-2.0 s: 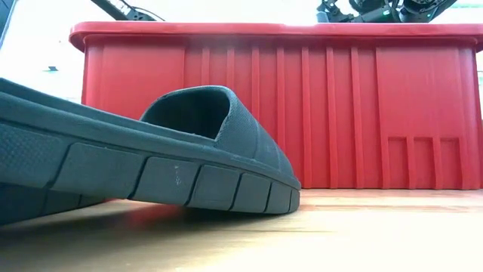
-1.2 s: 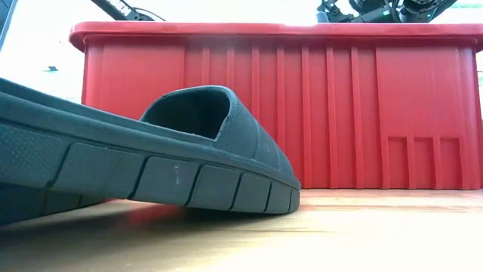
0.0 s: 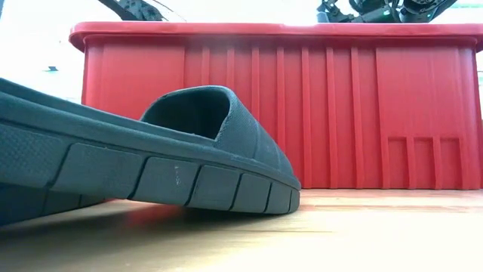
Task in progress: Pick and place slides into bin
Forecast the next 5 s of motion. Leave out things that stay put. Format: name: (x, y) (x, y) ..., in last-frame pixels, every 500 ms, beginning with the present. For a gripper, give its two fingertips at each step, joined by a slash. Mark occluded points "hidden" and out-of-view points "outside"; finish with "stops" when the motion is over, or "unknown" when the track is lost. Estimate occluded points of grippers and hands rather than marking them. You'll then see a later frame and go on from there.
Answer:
dark gray slide sandal: (30, 170) (30, 170) (30, 170) (30, 170) (30, 170) (34, 170) (43, 169) (50, 168) (52, 168) (54, 167) (44, 119)
dark gray slide sandal: (151, 151) (151, 151) (151, 151) (151, 151) (151, 151) (152, 151) (155, 152) (159, 155) (159, 155) (160, 154) (155, 166)
left gripper: (172, 106)/(183, 102) (173, 63)/(187, 58) (160, 24)/(168, 21) outside outside outside (18, 114)/(43, 109) (43, 122)/(66, 113) (43, 144)/(69, 136) (51, 147)/(67, 141) (36, 91)/(48, 86)
right gripper: (309, 64)/(321, 68) (310, 37)/(319, 40) (329, 12)/(336, 15) outside outside outside outside outside outside outside outside

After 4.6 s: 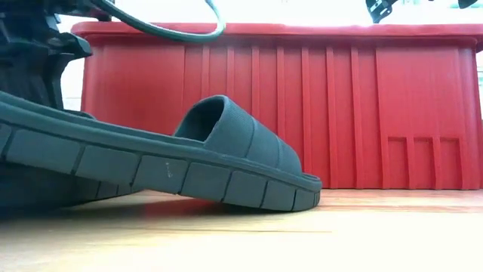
dark gray slide sandal: (54, 166) (42, 107) (34, 72) hidden hidden hidden hidden hidden hidden hidden hidden
dark gray slide sandal: (160, 153) (154, 169) (151, 179) (152, 182) stops
left gripper: (53, 147)/(66, 142) (32, 77)/(44, 72) (19, 34)/(30, 30) outside outside outside (189, 94)/(196, 91) (185, 105)/(193, 101) (181, 118)/(188, 114) (178, 122)/(188, 118) (173, 122)/(190, 119)

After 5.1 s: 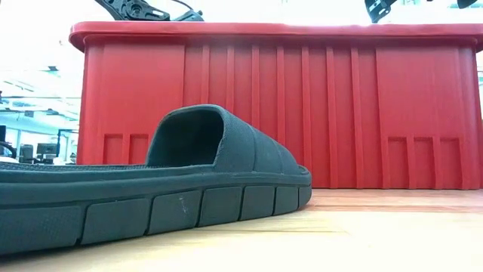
dark gray slide sandal: (153, 184) (153, 184) (153, 184) (153, 184) (153, 184) (153, 184) (153, 184) (153, 184) (155, 183) (162, 180) (177, 180)
left gripper: (172, 122)/(190, 119) (173, 113)/(190, 110) (173, 104)/(190, 100) (176, 85)/(193, 81) (184, 46)/(198, 42) (189, 16)/(195, 10) (168, 26)/(178, 24) (148, 68)/(165, 65) (167, 117)/(185, 109) (195, 146)/(209, 136) (216, 156)/(226, 141)

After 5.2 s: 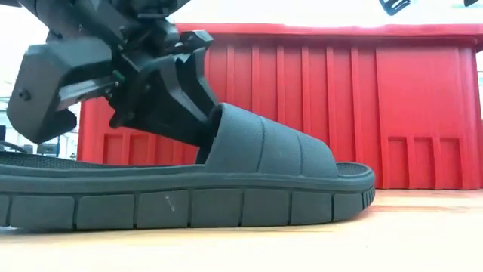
dark gray slide sandal: (184, 180) (217, 176) (209, 115) hidden hidden hidden (245, 9) hidden hidden hidden hidden
left gripper: (225, 153)/(234, 136) (240, 148)/(247, 137) (216, 85)/(222, 79) outside outside outside (230, 9)/(238, 6) (230, 54)/(238, 51) (223, 87)/(230, 83) (219, 106)/(226, 102) (217, 106)/(228, 102)

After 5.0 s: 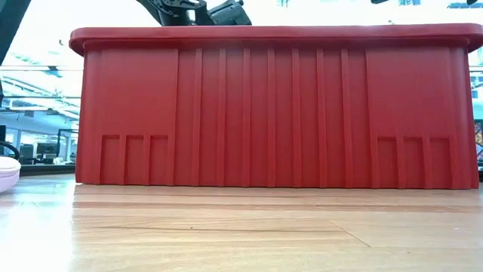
left gripper: (217, 106)/(228, 102) (211, 112)/(229, 108) (208, 117)/(226, 113) (208, 117)/(226, 113) (207, 118)/(226, 114) (204, 92)/(221, 87) (202, 41)/(211, 34) outside outside outside outside

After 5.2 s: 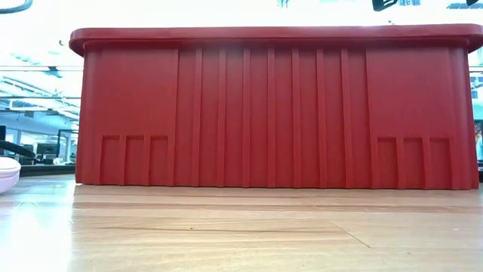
pink slide sandal: (5, 175) (5, 175) (5, 175) (7, 173) (9, 172) (11, 171) (11, 171) (11, 171) (13, 170) stops

